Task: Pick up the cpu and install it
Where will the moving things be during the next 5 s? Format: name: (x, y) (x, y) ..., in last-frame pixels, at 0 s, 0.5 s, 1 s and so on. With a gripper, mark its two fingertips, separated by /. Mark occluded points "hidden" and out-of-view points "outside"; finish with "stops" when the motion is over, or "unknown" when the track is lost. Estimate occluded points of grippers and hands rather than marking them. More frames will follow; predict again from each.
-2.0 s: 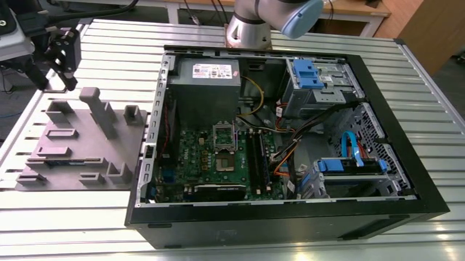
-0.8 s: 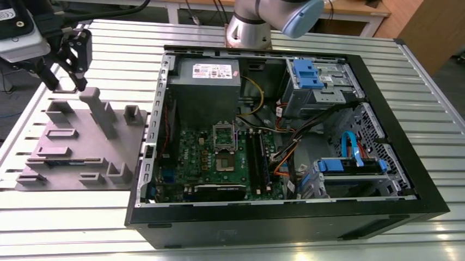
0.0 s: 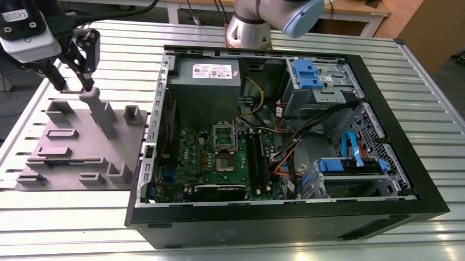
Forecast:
square silver CPU chip: (73, 88) (79, 88) (84, 88) (89, 88) (94, 88) (99, 88) (104, 88) (109, 88) (113, 88) (116, 88) (119, 88)
gripper: (91, 94)/(66, 94) (96, 94)/(71, 94) (101, 94)/(76, 94) (106, 94)/(82, 94) (111, 94)/(87, 94) (116, 94)/(92, 94) (121, 94)/(96, 94) (125, 94)/(101, 94) (128, 94)/(104, 94) (132, 94)/(108, 94) (135, 94)/(111, 94)

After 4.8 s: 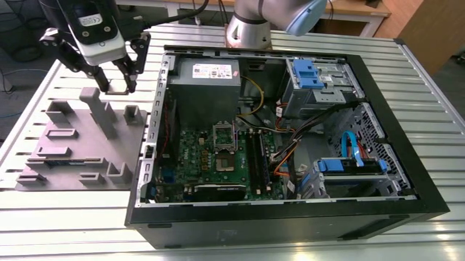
square silver CPU chip: (118, 88) (122, 88) (125, 88) (129, 88) (133, 88) (137, 88) (141, 88) (145, 88) (149, 88) (154, 88) (160, 88)
gripper: (134, 94)/(110, 94) (137, 94)/(114, 94) (141, 94)/(117, 94) (145, 94)/(121, 94) (149, 94)/(125, 94) (153, 94)/(130, 94) (157, 94)/(134, 94) (162, 94)/(138, 94) (166, 94)/(142, 94) (170, 94)/(146, 94) (175, 94)/(151, 94)

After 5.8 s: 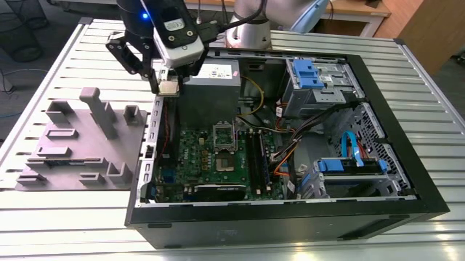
square silver CPU chip: (169, 88) (177, 88) (185, 88) (192, 88) (199, 89) (207, 89) (214, 90) (220, 90) (223, 90) (226, 91) (230, 91)
gripper: (184, 94)/(161, 94) (191, 94)/(167, 94) (198, 94)/(175, 95) (205, 95)/(182, 95) (213, 95)/(190, 95) (220, 95)/(197, 95) (227, 95)/(205, 95) (235, 95)/(212, 95) (242, 95)/(219, 95) stops

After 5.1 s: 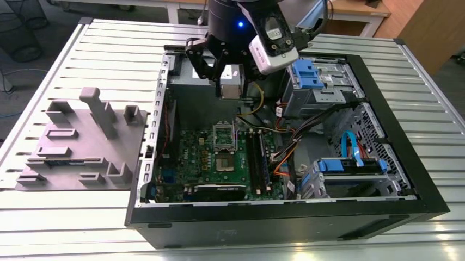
square silver CPU chip: (230, 91) (230, 97) (230, 103) (229, 109) (229, 114) (229, 118) (228, 123) (228, 128) (228, 132) (227, 135) (227, 137)
gripper: (244, 96)/(222, 96) (244, 101)/(222, 101) (243, 108)/(221, 108) (243, 113)/(221, 113) (242, 118)/(221, 118) (242, 123)/(221, 123) (242, 128)/(221, 128) (242, 132)/(221, 133) (241, 136)/(221, 137) (241, 139)/(221, 140) (240, 142)/(220, 142)

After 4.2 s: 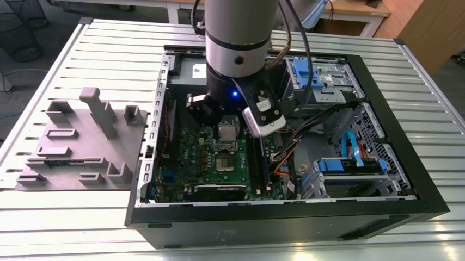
square silver CPU chip: (227, 133) (227, 136) (227, 138) (226, 141) (226, 144) (225, 146) stops
gripper: (241, 138)/(221, 138) (240, 140)/(220, 141) (240, 143)/(220, 143) (239, 146)/(220, 146) (239, 148)/(220, 148) (239, 150)/(220, 151) stops

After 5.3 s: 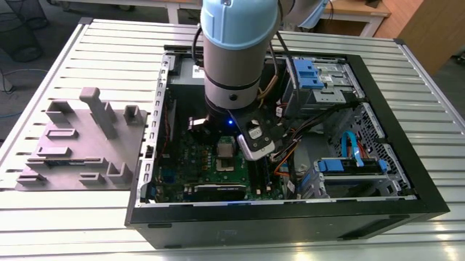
square silver CPU chip: (225, 150) (225, 152) (225, 157) (225, 159) stops
gripper: (238, 154)/(220, 154) (238, 157)/(220, 158) (238, 161)/(220, 161) (238, 163)/(220, 164) stops

